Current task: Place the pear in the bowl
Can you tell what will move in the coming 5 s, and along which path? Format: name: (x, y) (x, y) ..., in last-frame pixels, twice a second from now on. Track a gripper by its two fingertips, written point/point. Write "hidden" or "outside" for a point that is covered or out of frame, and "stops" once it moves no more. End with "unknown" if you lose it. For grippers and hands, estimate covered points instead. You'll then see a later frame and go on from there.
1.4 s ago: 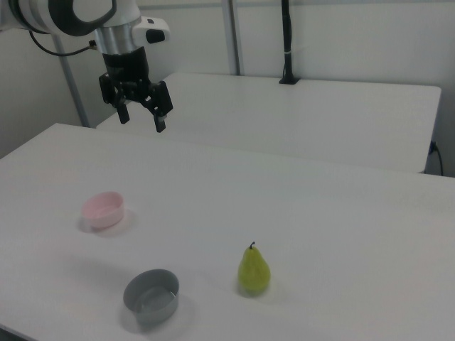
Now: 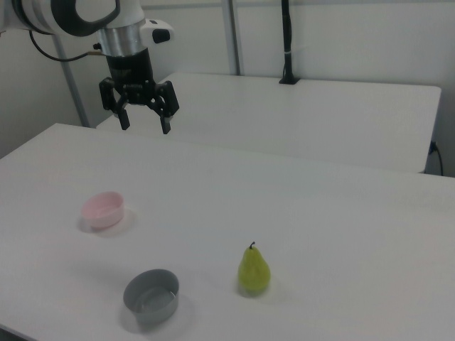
green pear: (254, 271) (254, 271) (254, 271) (254, 271) (254, 271) (254, 269) (253, 263) (242, 239) (216, 187) (188, 145) (152, 157)
gripper: (166, 132)/(129, 129) (194, 137)/(152, 142) (235, 179)/(191, 180) (258, 232)/(217, 231) (275, 258)/(235, 257) (278, 270)/(239, 269) (271, 275)/(243, 274) (262, 246)/(233, 245) (239, 193)/(209, 191) (200, 144)/(172, 142) (144, 141)/(118, 138)

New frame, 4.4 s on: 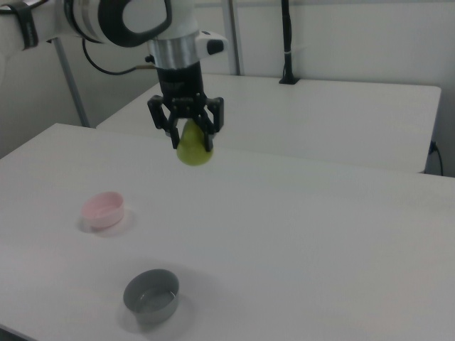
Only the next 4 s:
green pear: (194, 143) (157, 155) (121, 167) (108, 182) (103, 198) (102, 202) stops
gripper: (209, 149)/(179, 147) (151, 139)/(124, 136) (126, 167)/(102, 165) (115, 190)/(93, 188) (112, 202)/(90, 201) (114, 202)/(87, 200) (119, 192)/(91, 189) (130, 166)/(101, 165) (153, 145)/(125, 141)

